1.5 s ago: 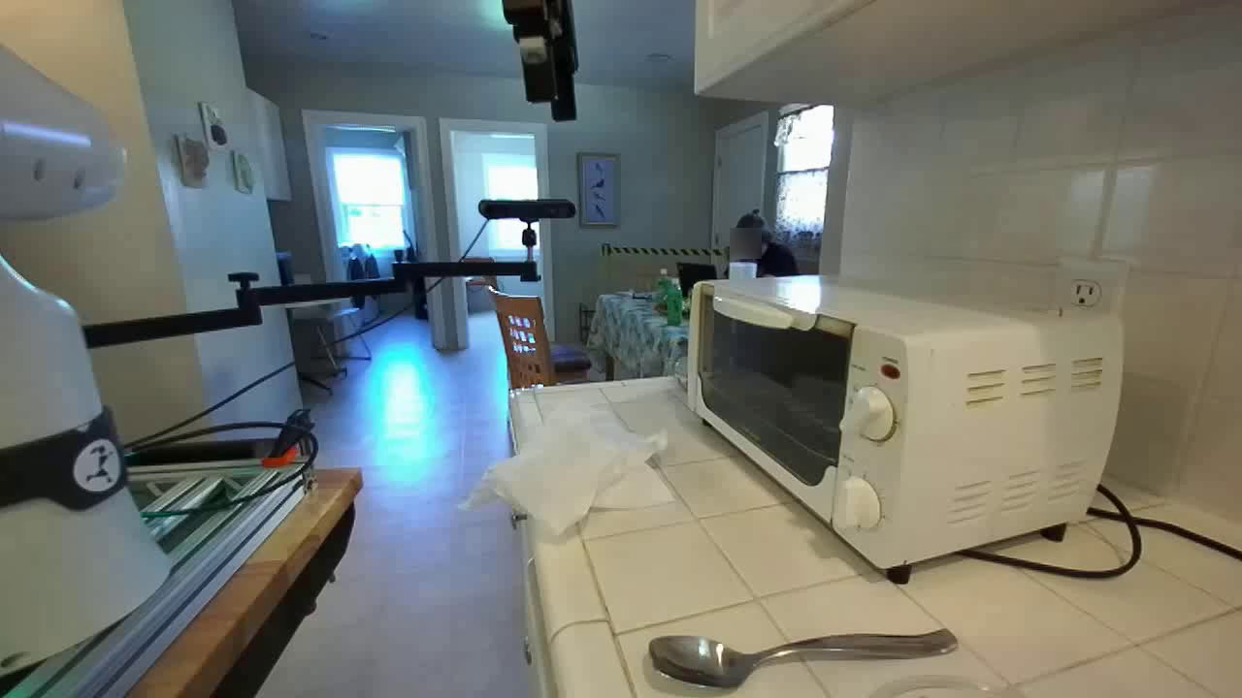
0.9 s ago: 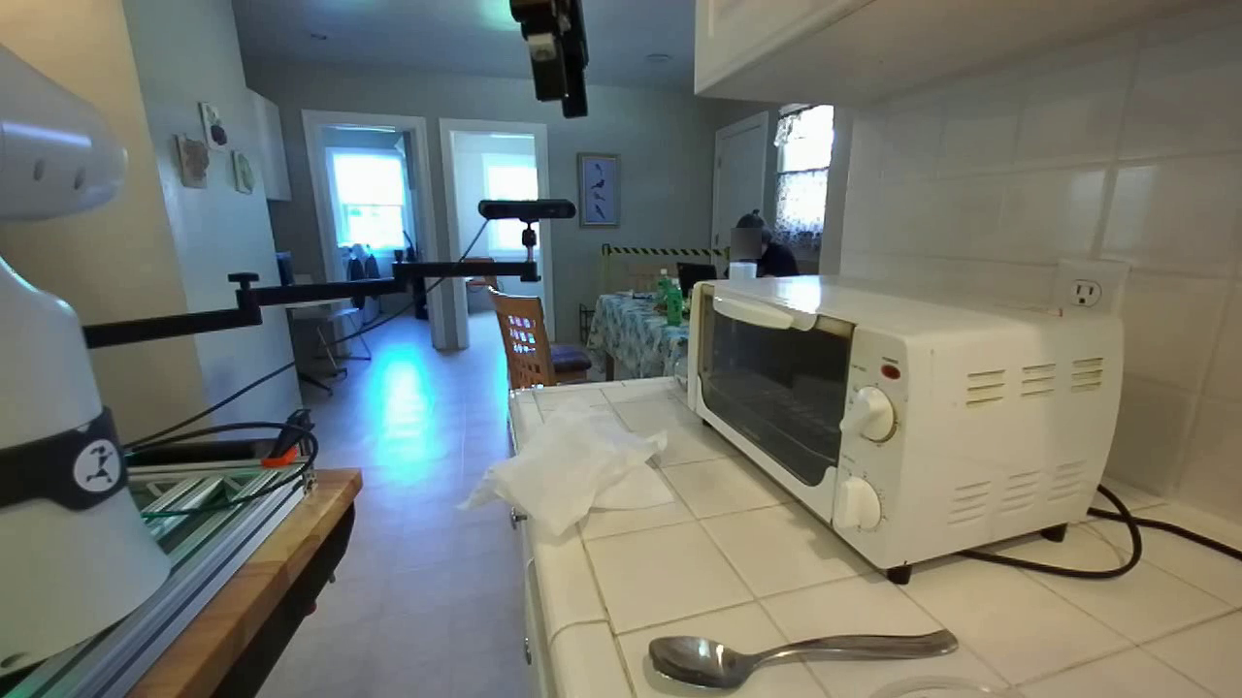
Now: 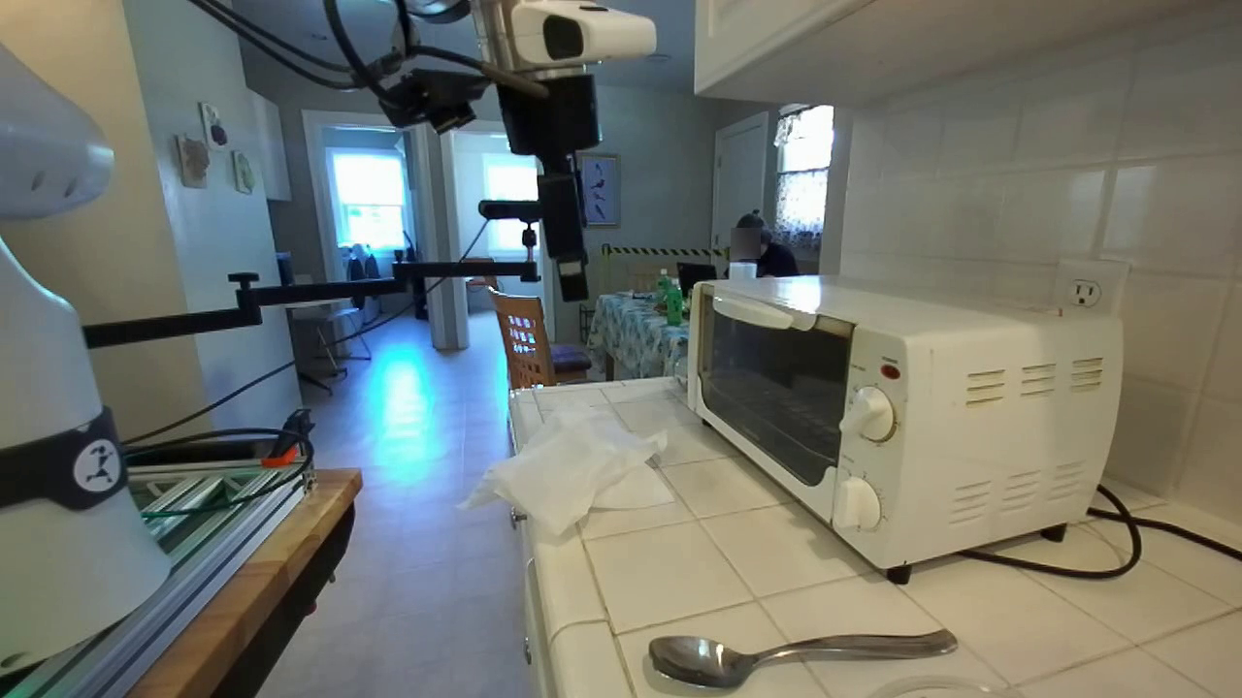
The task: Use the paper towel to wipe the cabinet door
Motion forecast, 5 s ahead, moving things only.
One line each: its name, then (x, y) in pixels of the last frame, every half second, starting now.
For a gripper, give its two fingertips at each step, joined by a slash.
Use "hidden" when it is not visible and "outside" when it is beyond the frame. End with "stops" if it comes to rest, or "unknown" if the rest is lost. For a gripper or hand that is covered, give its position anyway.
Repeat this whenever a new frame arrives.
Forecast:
white paper towel: (565, 467) (565, 467) (565, 467) (565, 467) (565, 467) (565, 467) (563, 467) (560, 466) (565, 454) (577, 373) (578, 270)
gripper: (579, 297)/(579, 266) (581, 296)/(579, 266) (560, 367)/(548, 332) (600, 412)/(568, 385) (607, 413)/(580, 379) (594, 442)/(569, 404) (593, 464)/(566, 424) (584, 472)/(572, 452) (582, 452)/(581, 452) (595, 358)/(595, 357) (593, 251)/(592, 251)

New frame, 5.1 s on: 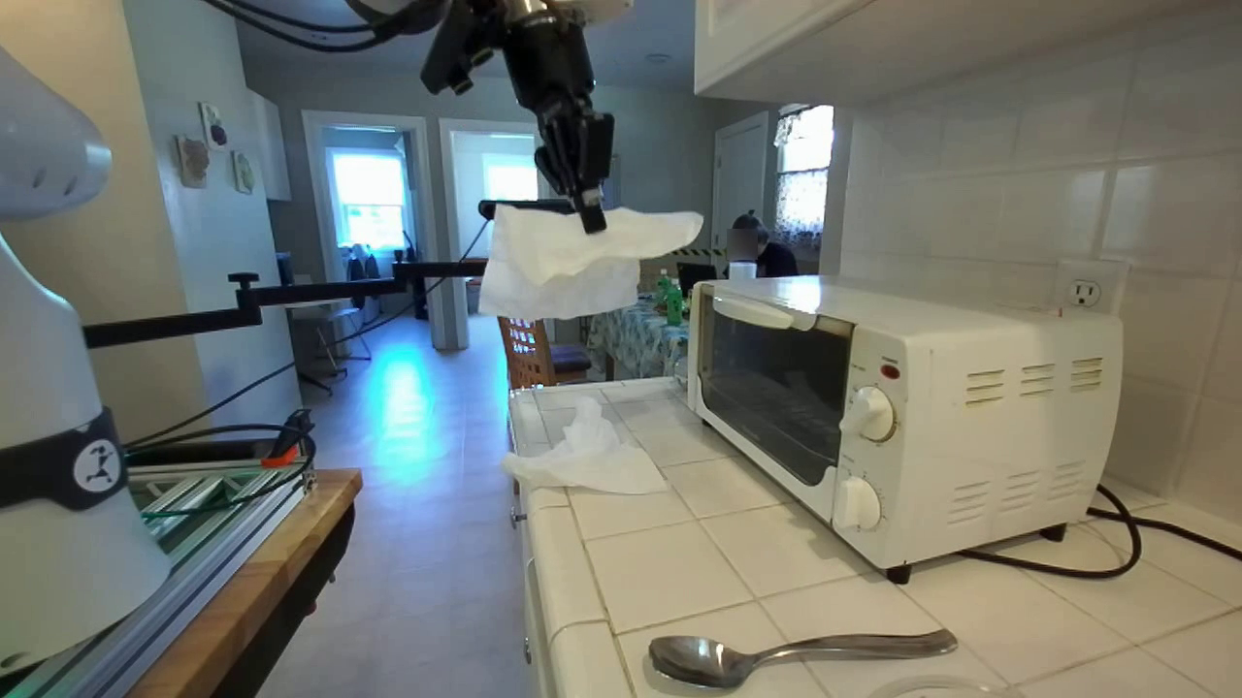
white paper towel: (578, 256) (611, 140) (644, 23) (635, 25) hidden hidden hidden hidden hidden hidden hidden
gripper: (597, 233)/(597, 233) (622, 64)/(622, 65) outside outside outside outside outside outside outside outside outside

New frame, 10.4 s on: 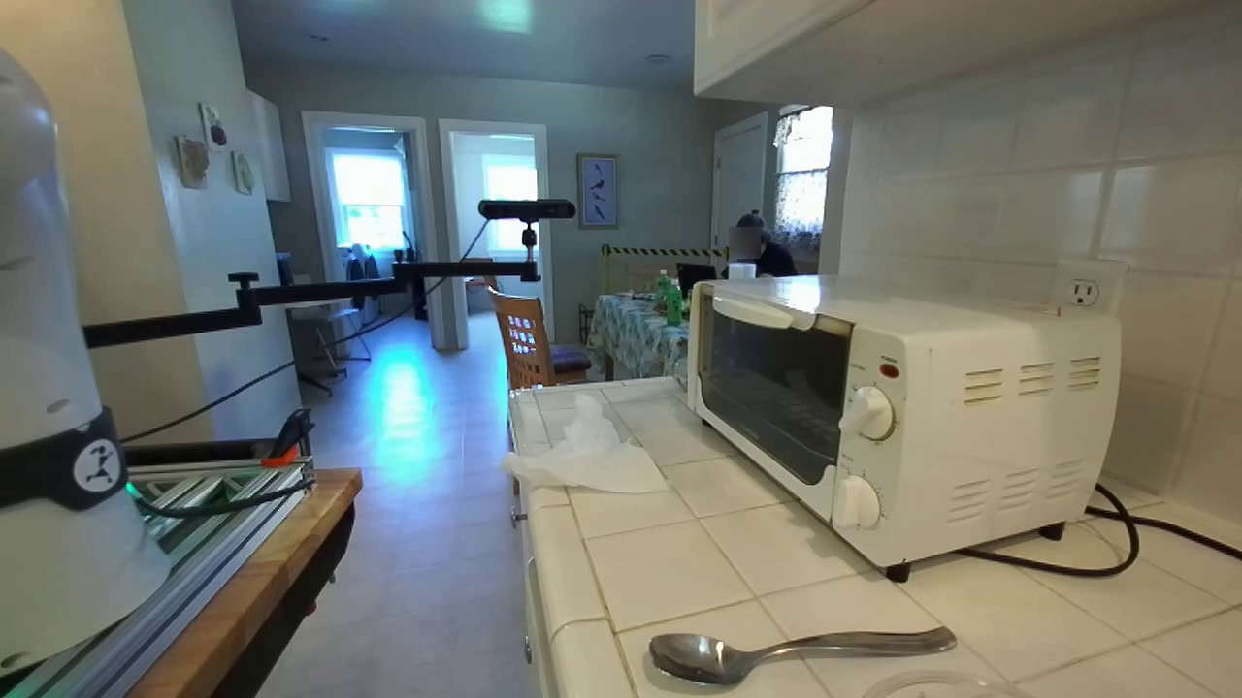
white paper towel: hidden hidden hidden hidden (785, 20) (808, 66) (847, 139) (790, 280) (739, 412) (721, 474) (708, 520)
gripper: outside outside outside outside outside outside (888, 60)/(887, 60) (898, 51)/(867, 61) (931, 22)/(831, 56) (916, 16)/(805, 52) (810, 46)/(729, 57)

